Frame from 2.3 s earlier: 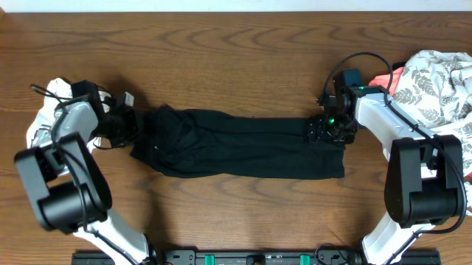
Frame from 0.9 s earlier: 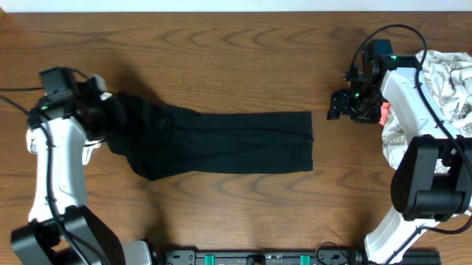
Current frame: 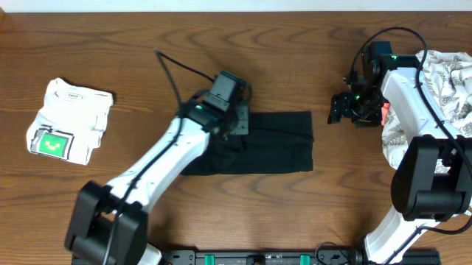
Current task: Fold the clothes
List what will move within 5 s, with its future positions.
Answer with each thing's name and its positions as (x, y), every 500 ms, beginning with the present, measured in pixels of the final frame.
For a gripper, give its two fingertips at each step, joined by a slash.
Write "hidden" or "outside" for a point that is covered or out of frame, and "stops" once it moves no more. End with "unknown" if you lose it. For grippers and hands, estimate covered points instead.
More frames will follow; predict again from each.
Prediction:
robot's left gripper: (247, 113)/(250, 113) (252, 108)/(266, 110) (206, 94)/(221, 94) (247, 129)/(256, 130) (265, 139)/(273, 141) (248, 111)/(258, 113) (242, 122)/(253, 124) (238, 123)/(250, 125) (239, 124)/(251, 127) stops
robot's right gripper: (331, 121)/(355, 125) (331, 121)/(355, 125) (331, 122)/(356, 126) (331, 123)/(356, 127) (331, 123)/(356, 127) (331, 123)/(356, 127) (327, 123)/(352, 127) (315, 126)/(338, 130) (294, 142)/(313, 146) (290, 141)/(308, 147) (300, 145)/(305, 147)

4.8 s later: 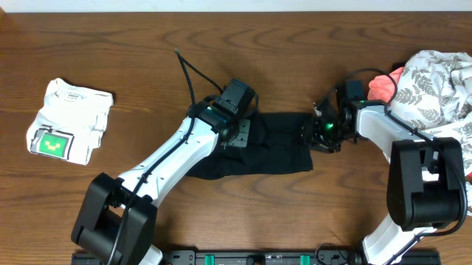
black garment: (249, 143) (249, 143) (264, 141) (263, 140) (263, 140) (265, 140) (273, 139) (282, 139) (284, 136) (285, 133) (285, 131)
robot's left gripper: (238, 126)/(250, 129) (238, 127)/(250, 130) (266, 135)/(282, 144) (274, 144)/(291, 157) (270, 139)/(286, 155) (266, 146)/(280, 162) (262, 129)/(282, 148) (254, 116)/(280, 133) (267, 130)/(295, 152) (222, 114)/(254, 128) (202, 111)/(236, 119)
robot's right gripper: (295, 141)/(307, 147) (304, 147)/(304, 147) (320, 144)/(320, 144) (317, 145)/(317, 145) (317, 145)/(317, 145) (317, 145)/(317, 145) (328, 144)/(328, 144) (336, 136)/(336, 136) (335, 134)/(335, 134) (341, 117)/(341, 117) (314, 110)/(314, 110)

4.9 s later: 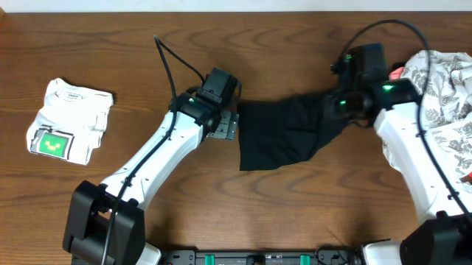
black garment: (287, 130) (276, 133) (271, 135) stops
robot's left gripper: (201, 110)/(235, 119) (205, 114)/(239, 122) (199, 115)/(233, 121) (202, 115)/(236, 122) (205, 113)/(239, 120) (185, 101)/(222, 104) (183, 100)/(219, 102) (183, 100)/(219, 102) (183, 100)/(219, 102) (182, 99)/(219, 101) (146, 94)/(181, 85)
robot's right gripper: (326, 107)/(326, 107) (266, 127)/(266, 127) (246, 137)/(253, 135) (243, 112)/(252, 109) (276, 106)/(283, 105) (249, 160)/(255, 159) (250, 161)/(255, 159) (279, 124)/(288, 122) (272, 157)/(282, 152) (255, 149)/(268, 141) (241, 139)/(258, 133)

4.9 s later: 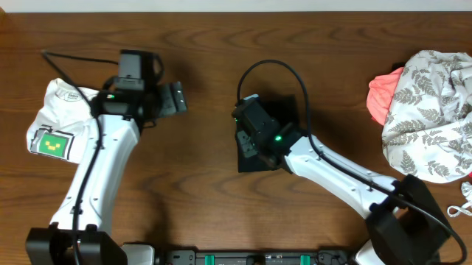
black garment: (268, 135) (267, 134) (266, 133) (265, 133) (265, 133) (266, 133) (273, 133) (300, 133) (313, 139) stops
robot's left gripper: (150, 94)/(186, 87) (147, 94)/(182, 85) (147, 94)/(182, 85) (148, 95)/(183, 86) (148, 95)/(183, 86) (148, 95)/(183, 86) (148, 95)/(183, 86) (149, 95)/(183, 86) (149, 95)/(183, 87) (149, 96)/(184, 87) (165, 92)/(200, 89)
robot's right gripper: (243, 137)/(260, 131) (242, 141)/(254, 137) (239, 135)/(250, 130) (238, 134)/(249, 129) (237, 134)/(248, 129) (242, 131)/(242, 131) (276, 111)/(276, 111) (369, 110)/(369, 110) (370, 127)/(375, 128) (350, 140)/(353, 140) (315, 141)/(318, 141)

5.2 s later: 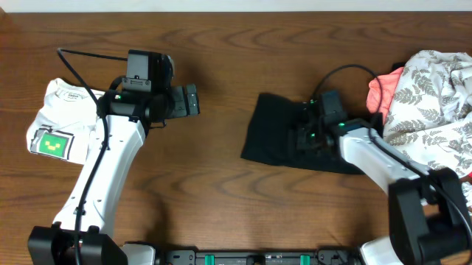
black garment: (310, 136) (295, 130) (295, 130) (296, 131) (296, 132) (296, 132) (294, 132) (270, 124) (263, 121) stops
robot's left gripper: (167, 92)/(202, 90) (171, 91)/(206, 90) (244, 95)/(273, 118) (287, 107)/(308, 135) (289, 112)/(309, 139) (290, 120)/(304, 138) (286, 99)/(293, 105) (174, 83)/(184, 83) (150, 104)/(167, 97) (183, 69)/(204, 71) (210, 76)/(228, 83)
robot's right gripper: (298, 138)/(301, 139) (284, 134)/(288, 134) (324, 130)/(330, 131) (338, 142)/(345, 145) (360, 146)/(367, 149) (358, 147)/(364, 150) (358, 148)/(363, 151) (358, 148)/(363, 150) (358, 148)/(363, 151) (337, 144)/(342, 145) (321, 133)/(325, 133)

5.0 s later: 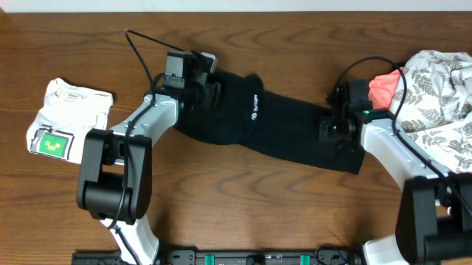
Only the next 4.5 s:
black garment: (263, 121) (263, 121) (256, 121) (251, 120) (242, 119) (242, 120) (246, 123) stops
robot's left gripper: (210, 76)/(228, 83) (195, 88)/(214, 92) (175, 103)/(190, 100) (170, 112)/(184, 106) (161, 118)/(174, 109) (137, 97)/(159, 86) (136, 107)/(160, 98) (149, 138)/(171, 132) (139, 143)/(160, 134) (139, 143)/(160, 134)
robot's right gripper: (321, 133)/(325, 133) (320, 136)/(324, 137) (331, 127)/(335, 127) (336, 118)/(340, 118) (344, 113)/(348, 114) (342, 115)/(350, 116) (348, 103)/(361, 104) (295, 104)/(305, 102) (240, 128)/(251, 122) (223, 141)/(234, 132)

